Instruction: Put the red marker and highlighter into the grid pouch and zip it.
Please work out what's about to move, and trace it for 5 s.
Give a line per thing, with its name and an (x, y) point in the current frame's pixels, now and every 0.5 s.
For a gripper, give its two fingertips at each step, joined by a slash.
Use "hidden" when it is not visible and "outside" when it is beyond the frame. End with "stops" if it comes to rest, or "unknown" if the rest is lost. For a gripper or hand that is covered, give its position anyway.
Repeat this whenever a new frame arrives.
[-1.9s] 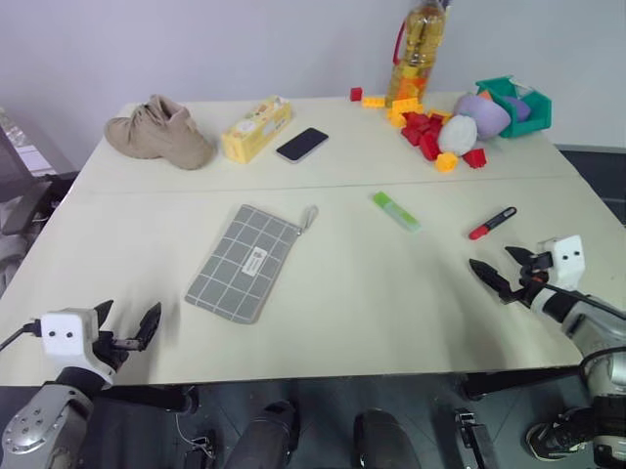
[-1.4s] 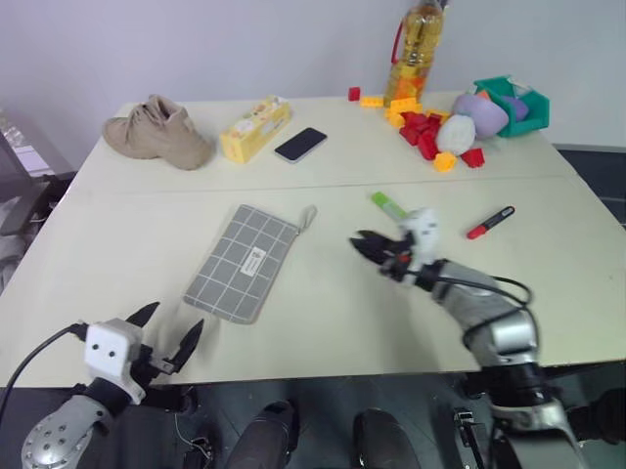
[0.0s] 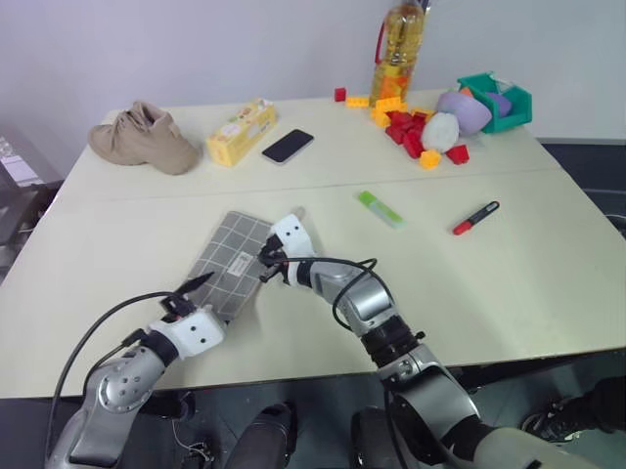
gray grid zipper pouch: (230, 269) (249, 256) (277, 246) (283, 244) (288, 241) (301, 224) (295, 221) (296, 220) (303, 211) (315, 207) (324, 213)
left gripper: (214, 272)/(225, 296) (239, 277)/(240, 286) (260, 274)/(262, 283) (263, 272)/(265, 282) (267, 266)/(269, 275) (288, 246)/(291, 254) (282, 242)/(285, 250) (277, 244)/(281, 251) (275, 236)/(282, 241) (284, 232)/(292, 237) (293, 237)/(300, 243)
right gripper: (258, 267)/(256, 255) (289, 247)/(299, 229) (318, 230)/(340, 203) (323, 224)/(334, 211) (320, 231)/(327, 226) (287, 265)/(291, 259) (316, 267)/(327, 232) (365, 230)/(376, 213) (390, 215)/(402, 203) (388, 220)/(401, 205) (382, 228)/(395, 208)

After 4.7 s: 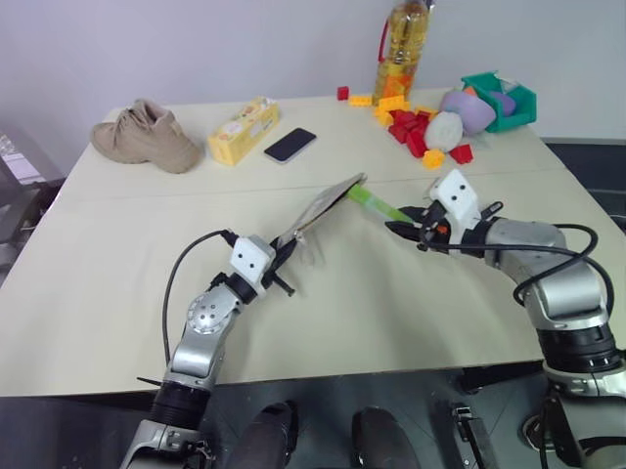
gray grid zipper pouch: (320, 208) (328, 217) (337, 229) (340, 234) (331, 213) (333, 212) (336, 213) (339, 217) (356, 236) (355, 222) (348, 188)
green highlighter: (379, 206) (370, 215) (362, 225) (354, 230) (341, 207) (343, 206) hidden hidden hidden (366, 228) hidden
red and black marker: (477, 218) hidden hidden hidden (477, 218) hidden hidden (389, 212) (376, 244) (369, 231) (353, 189)
left gripper: (290, 234)/(297, 238) (297, 241)/(302, 247) (306, 250)/(307, 257) (310, 250)/(309, 260) (302, 234)/(307, 240) (304, 234)/(309, 241) (306, 234)/(311, 241) (310, 235)/(314, 244) (330, 257)/(328, 266) (324, 243)/(326, 251) (313, 213)/(320, 217)
right gripper: (384, 223)/(397, 208) (382, 230)/(395, 207) (382, 238)/(396, 204) (402, 227)/(424, 191) (469, 212)/(494, 204) (478, 223)/(488, 219) (428, 215)/(434, 209) (393, 219)/(398, 209) (373, 247)/(377, 232) (367, 246)/(373, 202) (337, 232)/(361, 203)

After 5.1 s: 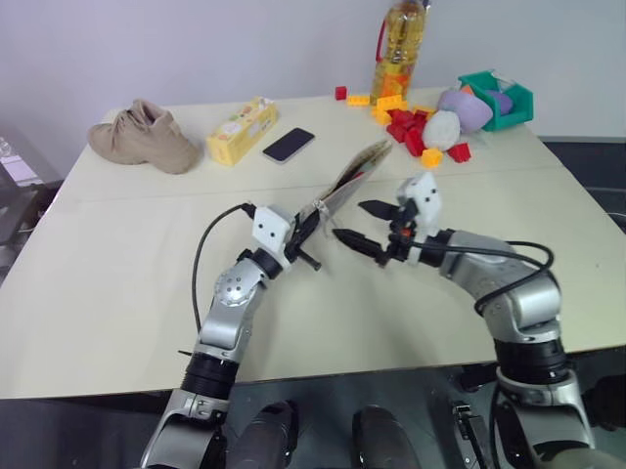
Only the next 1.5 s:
gray grid zipper pouch: (346, 181) (343, 197) (337, 217) (331, 236)
left gripper: (311, 207)/(319, 210) (293, 216)/(307, 224) (267, 227)/(291, 241) (242, 238)/(274, 259)
right gripper: (332, 230)/(358, 203) (348, 239)/(373, 215) (383, 247)/(409, 225) (418, 255)/(445, 234)

